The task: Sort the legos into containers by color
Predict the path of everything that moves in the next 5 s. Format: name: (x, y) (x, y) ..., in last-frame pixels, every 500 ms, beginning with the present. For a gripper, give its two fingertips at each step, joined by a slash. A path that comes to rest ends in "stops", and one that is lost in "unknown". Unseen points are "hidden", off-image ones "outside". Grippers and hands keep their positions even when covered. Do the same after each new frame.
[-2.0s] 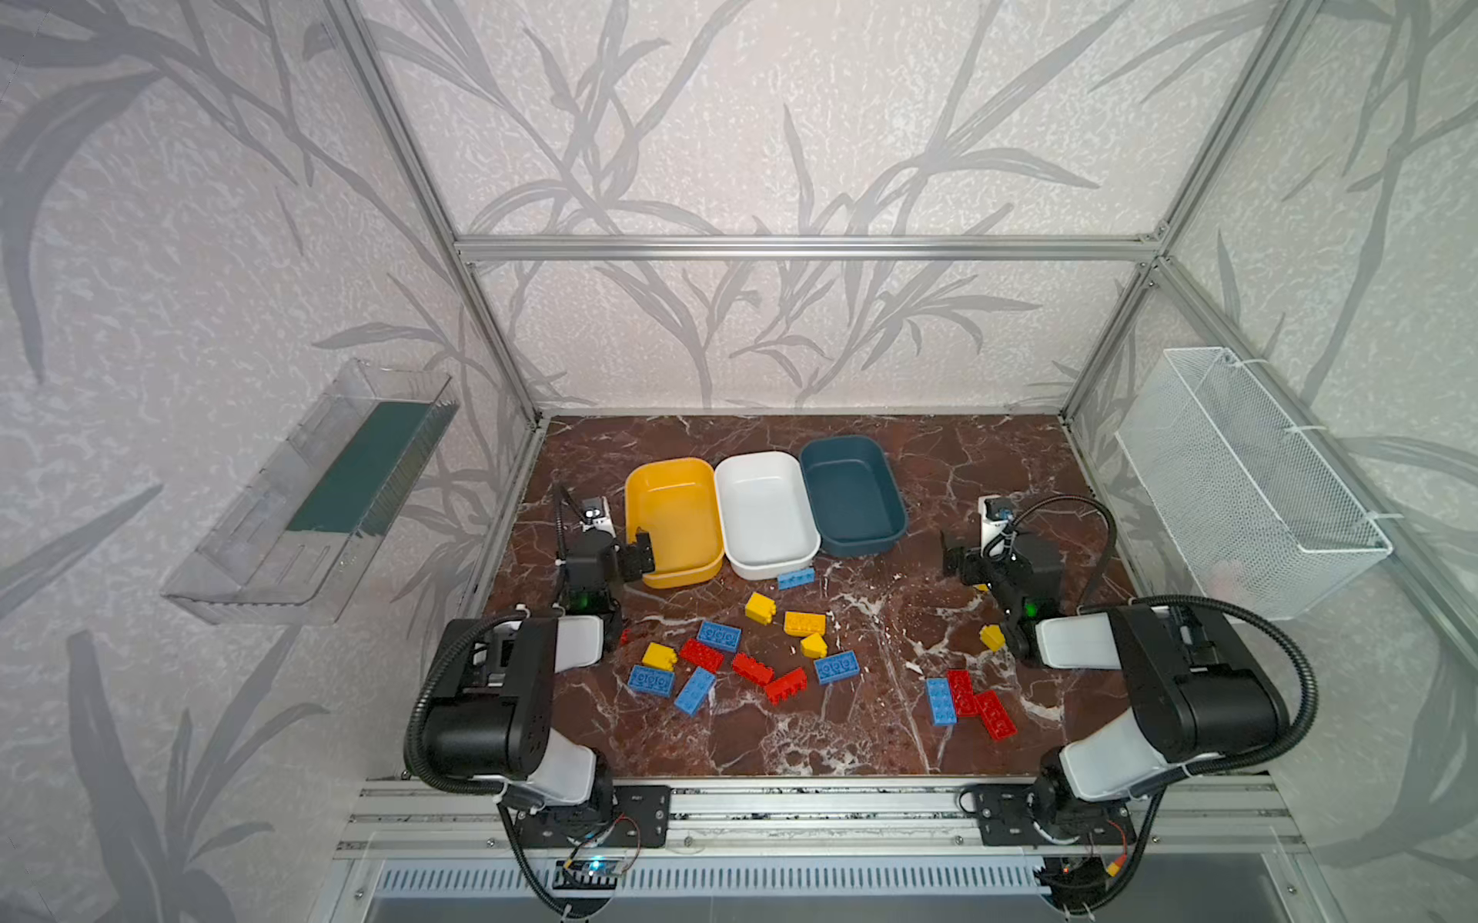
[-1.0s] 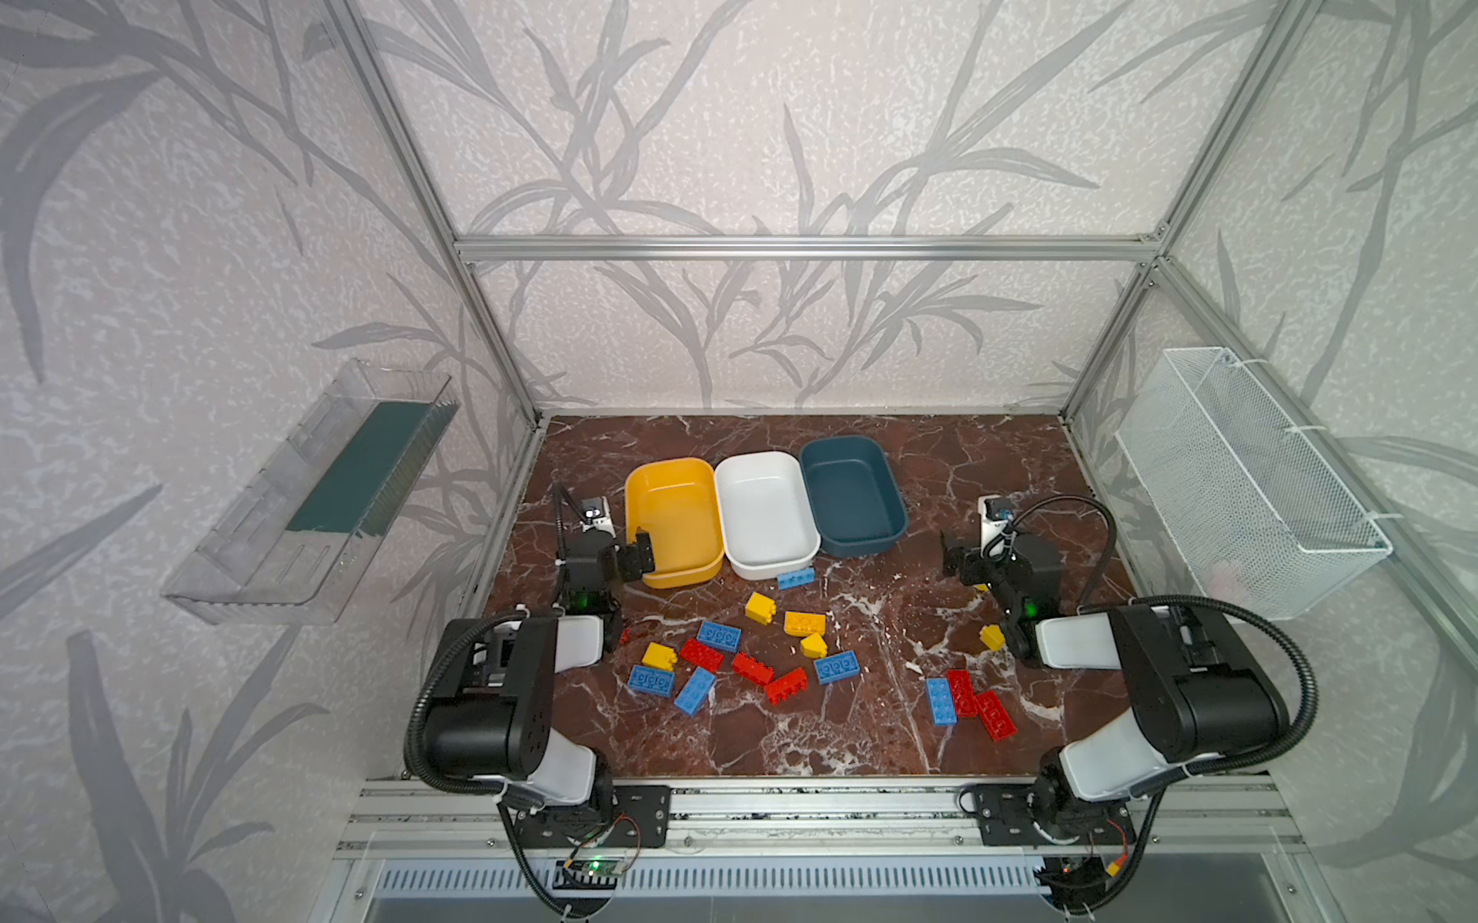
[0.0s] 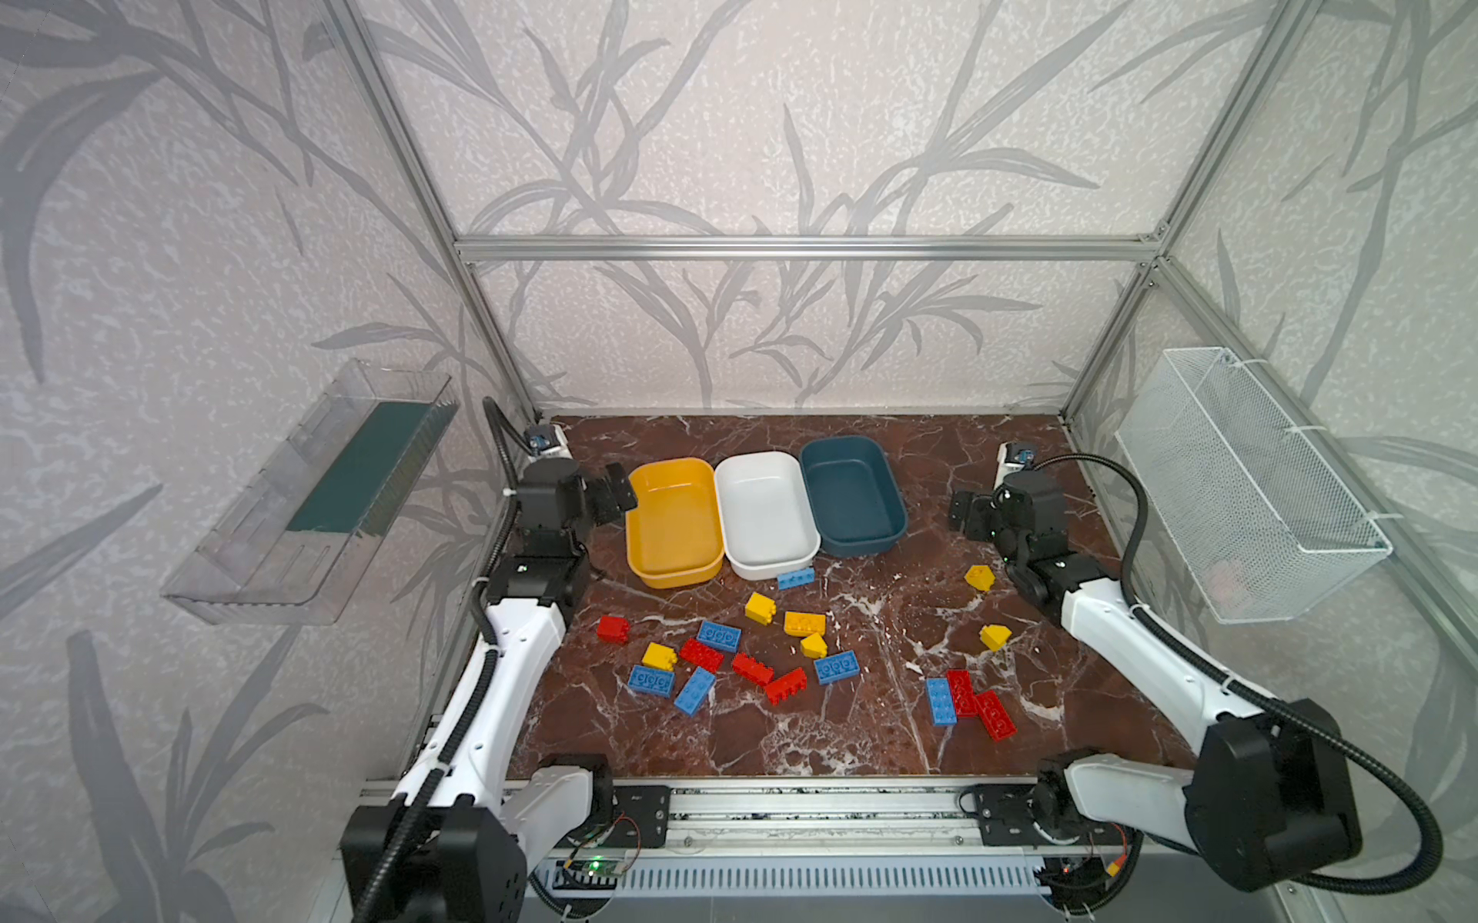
small yellow lego brick: (979, 577) (979, 577) hidden hidden hidden (982, 572) (982, 570) (905, 521) (867, 515) (845, 519) (845, 519)
robot's left gripper: (555, 486)/(617, 466) (598, 533)/(660, 517) (611, 547)/(673, 533) (616, 548)/(677, 535) (616, 548)/(677, 535) (618, 548)/(679, 535) (620, 548)/(680, 536) (622, 550)/(682, 537) (635, 552)/(695, 543) (646, 555)/(704, 549) (678, 568)/(733, 575)
robot's right gripper: (955, 491)/(1016, 499) (956, 554)/(1012, 569) (969, 581)/(1010, 598) (964, 569)/(990, 583) (958, 563)/(992, 580) (963, 559)/(997, 575) (971, 562)/(989, 570) (898, 521)/(916, 524) (846, 503)/(862, 505) (833, 497)/(862, 499) (838, 501)/(876, 501)

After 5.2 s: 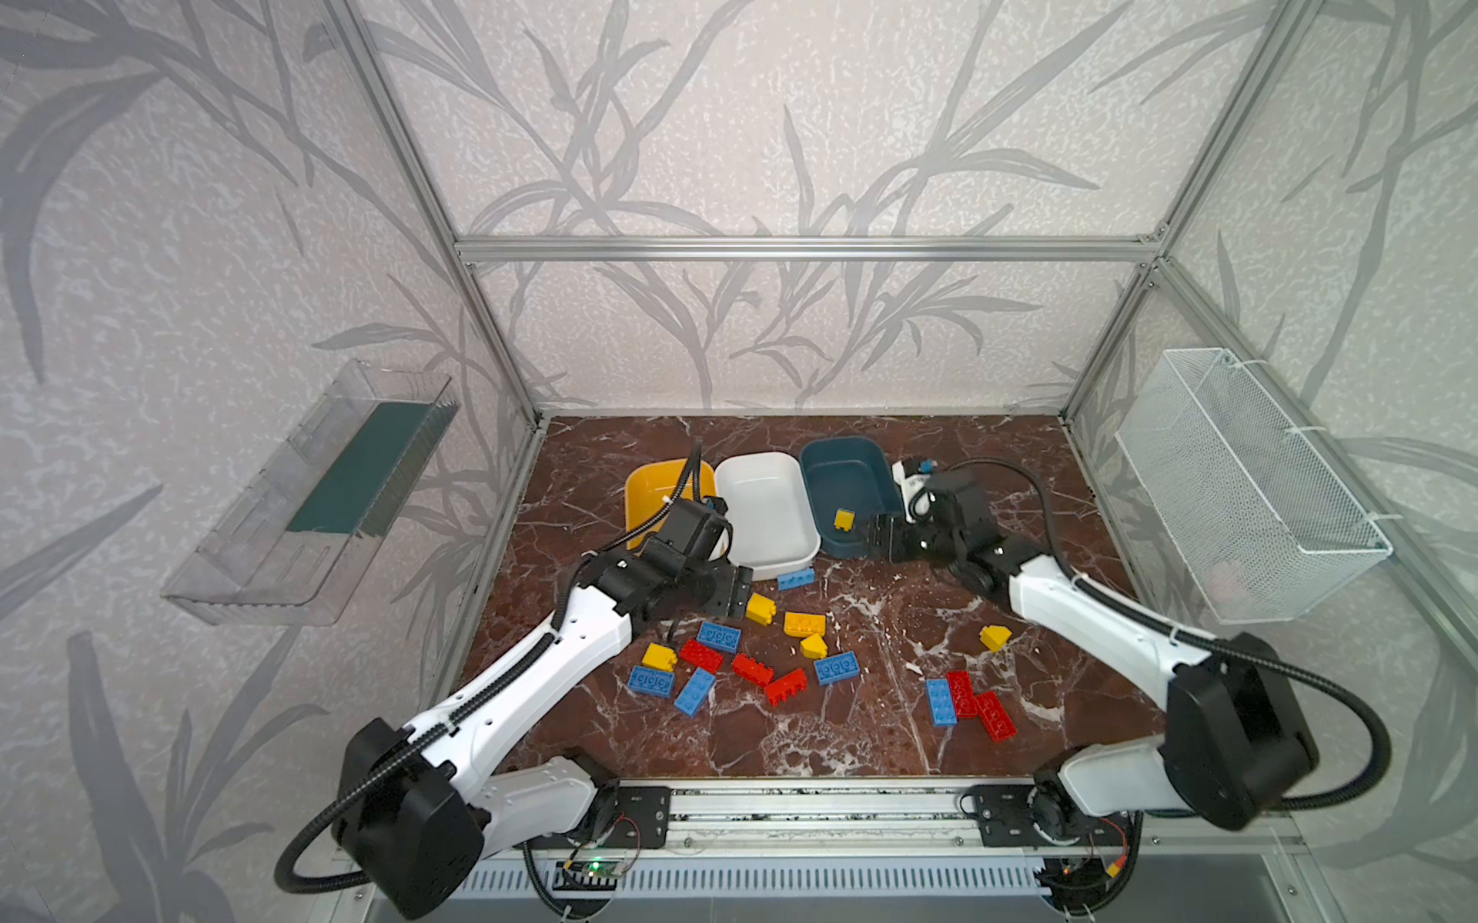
small yellow lego brick: (760, 607) hidden hidden hidden hidden hidden hidden hidden (838, 525) stops
robot's left gripper: (697, 578)/(749, 589) (731, 590)/(774, 605) (745, 606)/(776, 616) (754, 606)/(775, 614) (755, 597)/(776, 604) (793, 521)/(814, 528) (823, 496)/(843, 502) (826, 493)/(850, 501) (800, 490)/(845, 505) (719, 500)/(776, 510) (628, 534)/(694, 539)
robot's right gripper: (852, 527)/(890, 525) (875, 560)/(914, 556) (875, 553)/(914, 550) (875, 552)/(913, 551) (874, 554)/(912, 552) (875, 555)/(914, 557) (878, 560)/(916, 563) (878, 559)/(916, 563) (865, 557)/(913, 562) (799, 594)/(855, 588) (785, 593)/(844, 600)

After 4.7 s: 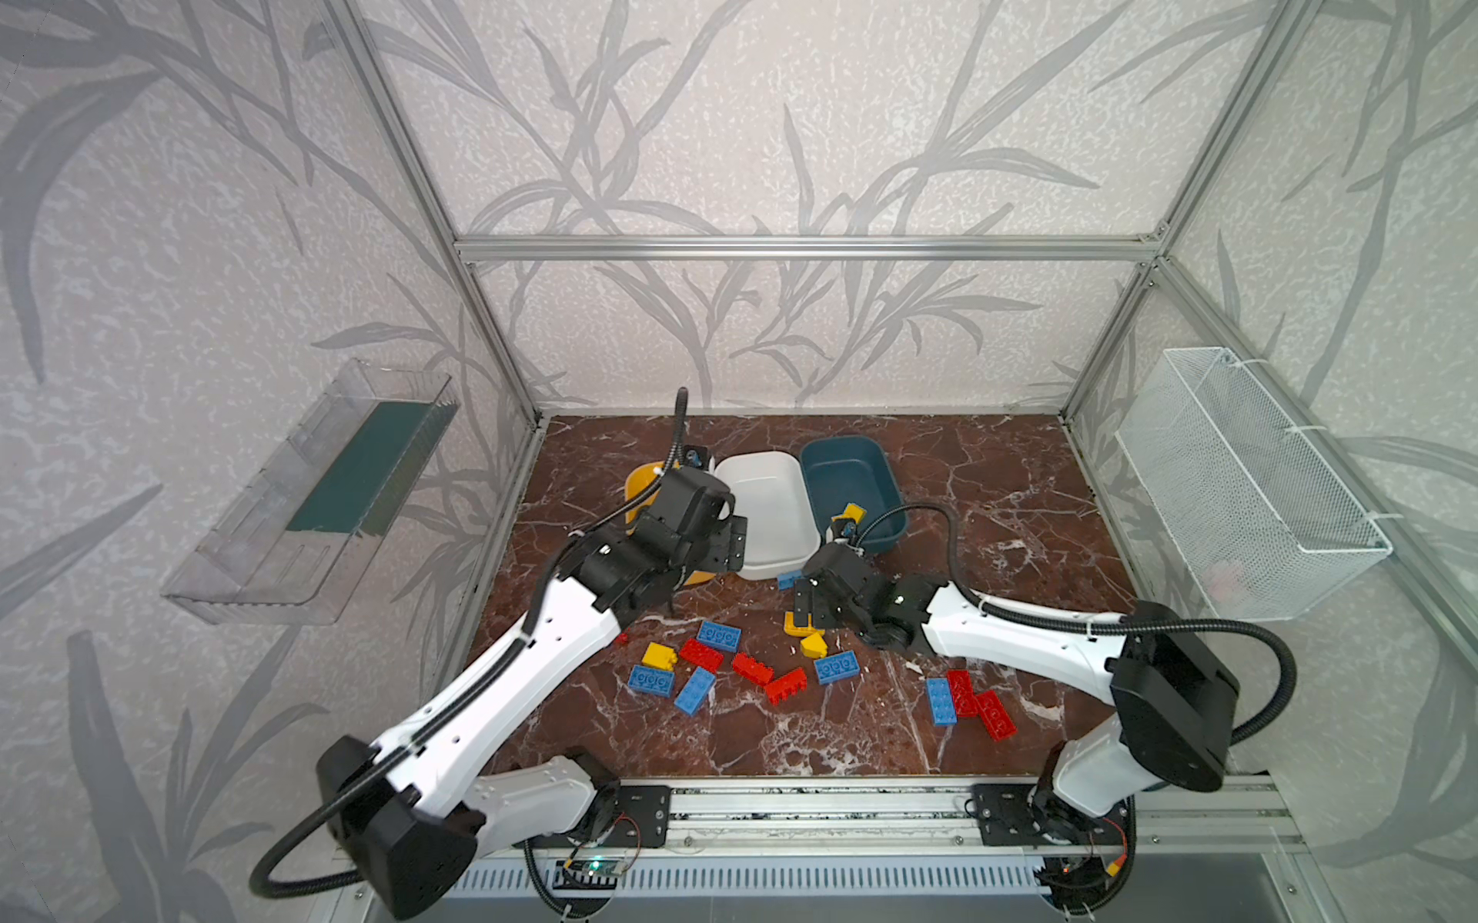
long yellow lego brick: (804, 623) (804, 623) hidden hidden hidden hidden hidden (824, 505) stops
robot's left gripper: (677, 521)/(737, 529) (618, 550)/(684, 556) (616, 549)/(682, 556) (615, 549)/(682, 556) (609, 548)/(681, 554) (569, 557)/(645, 550) (579, 556)/(653, 550) (584, 561)/(657, 551) (607, 615)/(661, 599) (634, 650)/(675, 633) (645, 656)/(688, 638)
robot's right gripper: (796, 594)/(854, 593) (782, 603)/(840, 610) (781, 618)/(836, 624) (787, 622)/(825, 624) (782, 593)/(821, 592) (818, 517)/(856, 517) (828, 491)/(865, 494) (826, 493)/(874, 494) (840, 527)/(887, 530) (840, 558)/(883, 560) (836, 557)/(878, 560)

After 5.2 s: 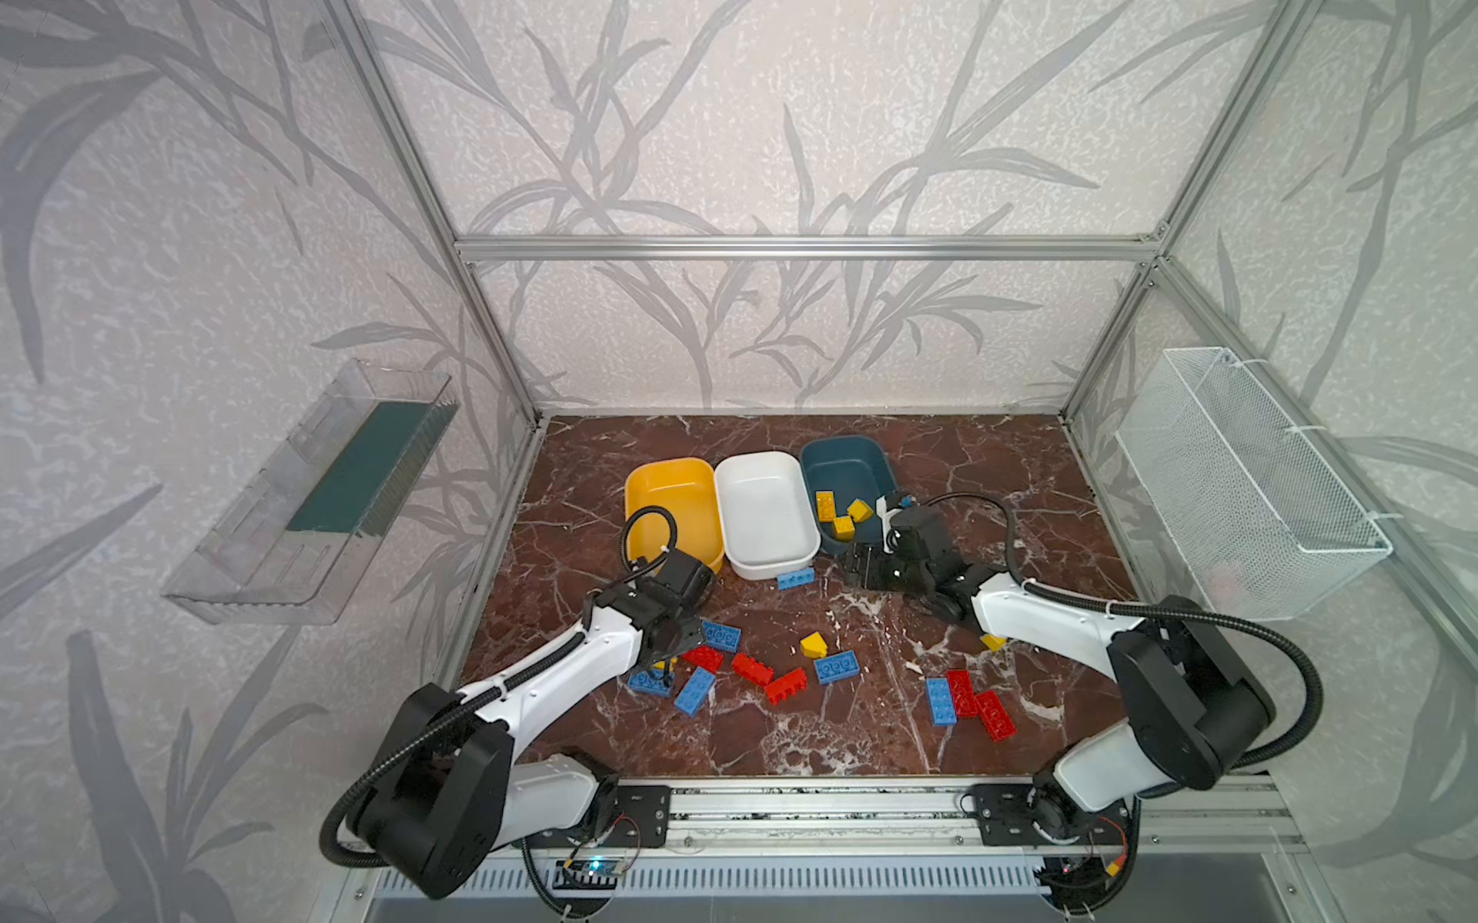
small yellow lego brick: (661, 660) (670, 665) (672, 667) hidden hidden hidden (684, 658) hidden hidden hidden (848, 498)
robot's left gripper: (648, 650)/(688, 632) (644, 653)/(690, 633) (648, 659)/(685, 645) (648, 669)/(682, 658) (650, 663)/(682, 655) (656, 655)/(690, 647) (670, 646)/(690, 642) (684, 600)/(703, 596) (737, 518)/(755, 516) (821, 472)/(838, 472) (846, 485)/(866, 485)
robot's right gripper: (836, 557)/(878, 560) (835, 560)/(877, 563) (835, 561)/(876, 564) (834, 561)/(874, 565) (833, 562)/(873, 566) (833, 563)/(873, 567) (833, 563)/(873, 567) (836, 566)/(875, 570) (854, 573)/(893, 577) (879, 595)/(921, 598) (892, 615)/(937, 615)

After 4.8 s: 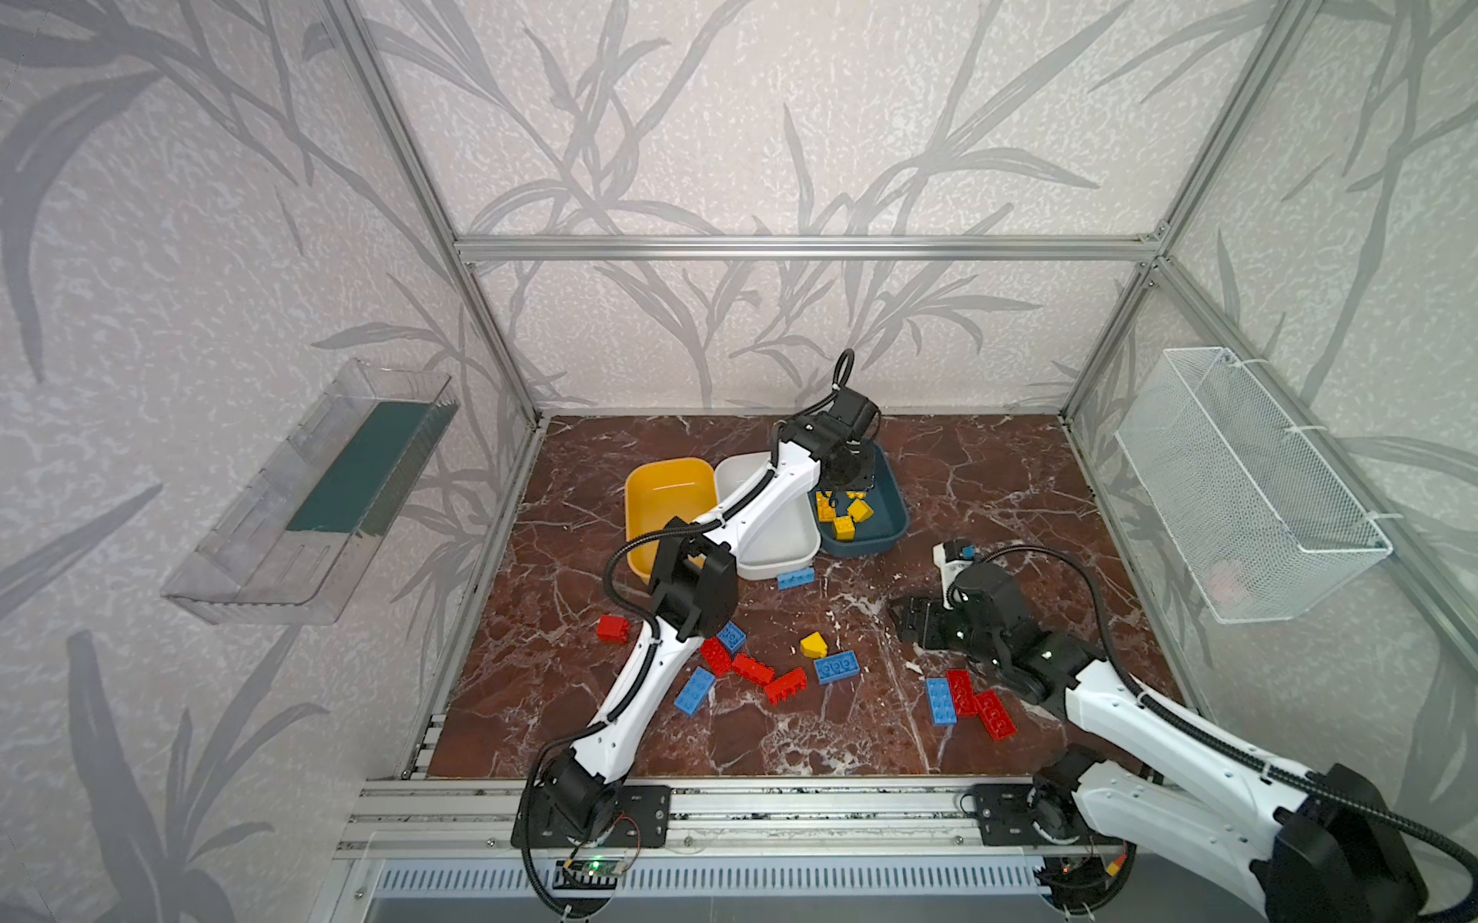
small yellow lego brick: (813, 646) (813, 646) (813, 646) (813, 646) hidden hidden hidden hidden hidden hidden (838, 487)
robot's left gripper: (849, 476)/(865, 477) (834, 481)/(870, 482) (786, 442)/(842, 443) (699, 493)/(760, 491) (650, 550)/(712, 549) (644, 548)/(707, 546) (643, 548)/(705, 546) (644, 548)/(706, 546) (650, 548)/(711, 546) (669, 554)/(728, 555) (722, 581)/(781, 600)
robot's right gripper: (888, 607)/(932, 608) (888, 608)/(936, 603) (847, 620)/(895, 601) (810, 644)/(853, 622) (790, 648)/(826, 629) (802, 651)/(832, 636) (803, 651)/(828, 638) (805, 646)/(823, 637) (820, 584)/(838, 580) (852, 507)/(870, 508) (834, 475)/(869, 476)

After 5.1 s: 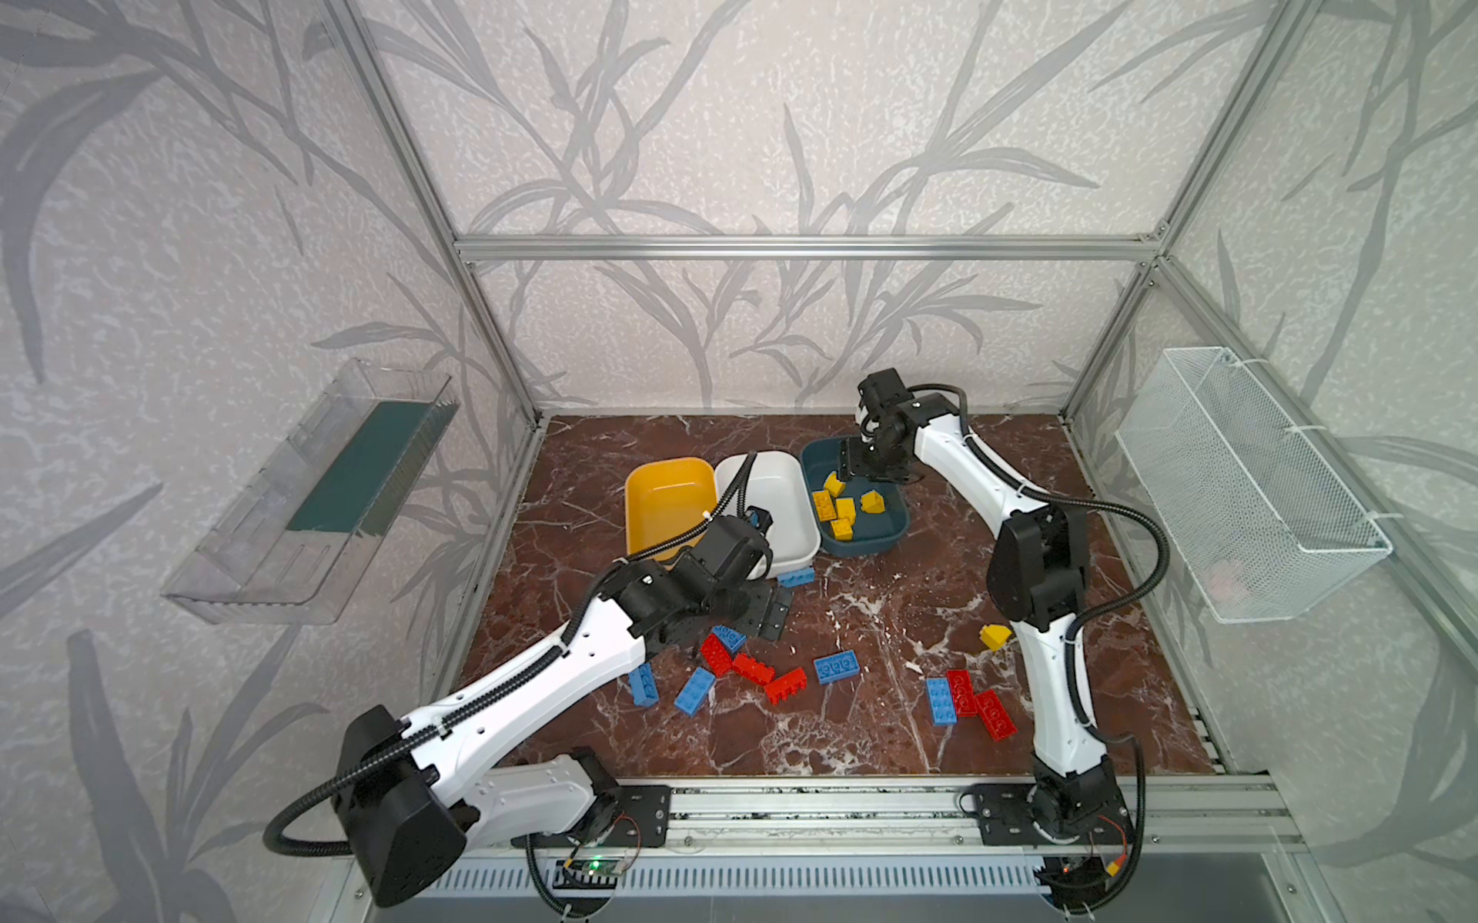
small yellow lego brick: (993, 637) (993, 637) (993, 637) hidden hidden hidden hidden hidden hidden (878, 519) (878, 519)
robot's left gripper: (730, 582)/(787, 605) (816, 557)/(864, 592) (935, 569)/(975, 612) (978, 605)/(1015, 650) (985, 613)/(1010, 641) (986, 618)/(1001, 637) (955, 585)/(972, 603) (860, 492)/(880, 500) (850, 486)/(869, 493) (840, 483)/(878, 495) (813, 485)/(857, 494)
robot's right gripper: (835, 476)/(872, 478) (894, 424)/(936, 438) (910, 376)/(953, 389) (935, 400)/(979, 416) (937, 419)/(979, 435) (941, 441)/(983, 458) (1015, 452)/(1050, 484) (980, 499)/(1012, 530) (928, 553)/(971, 569) (894, 635)/(941, 628) (917, 690)/(963, 682)

